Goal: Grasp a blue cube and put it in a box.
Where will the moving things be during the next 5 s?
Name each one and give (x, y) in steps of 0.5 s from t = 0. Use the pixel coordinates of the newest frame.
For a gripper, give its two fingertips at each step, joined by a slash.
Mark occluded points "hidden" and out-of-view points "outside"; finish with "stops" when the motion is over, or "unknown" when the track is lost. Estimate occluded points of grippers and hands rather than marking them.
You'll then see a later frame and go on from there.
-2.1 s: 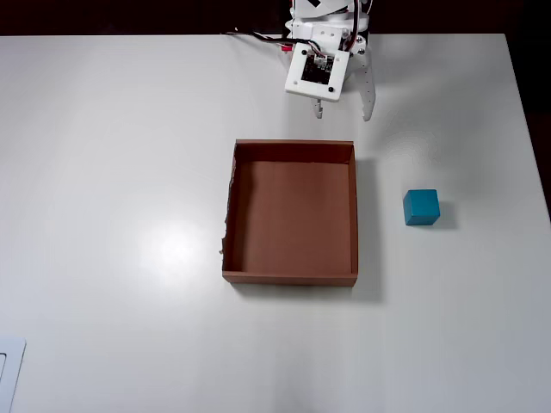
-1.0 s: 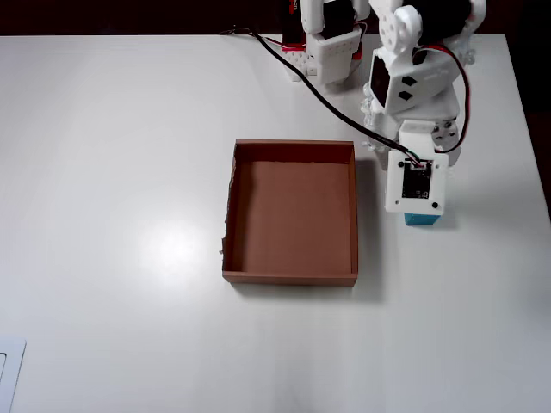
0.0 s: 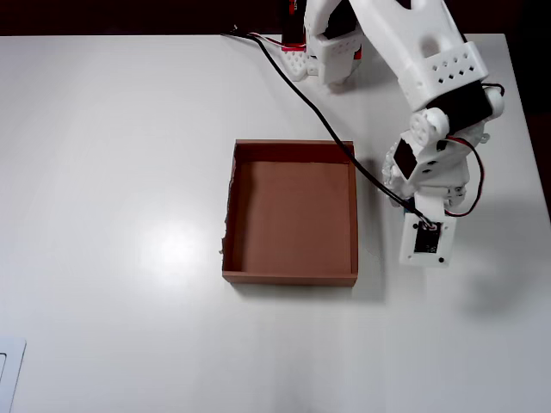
blue cube: (422, 207) (422, 207) (420, 208) (420, 206) (406, 200) (360, 193) (305, 190) (295, 194) (298, 197) stops
white robot gripper: (397, 206)/(444, 212) (400, 208)/(446, 212) (401, 208)/(442, 212) (403, 207)/(438, 211) (388, 198)/(426, 205) (342, 186)/(381, 200) (288, 182)/(323, 200) (278, 186)/(312, 205) (280, 190)/(316, 211) (281, 190)/(324, 213) (277, 181)/(326, 205)

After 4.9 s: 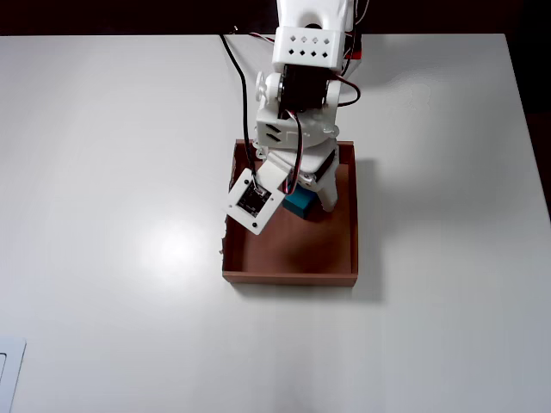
white robot gripper: (281, 187)/(330, 212) (263, 157)/(309, 178) (300, 126)/(339, 135) (313, 125)/(350, 129) (315, 135)/(349, 139) (315, 135)/(349, 139) (315, 135)/(356, 139) stops

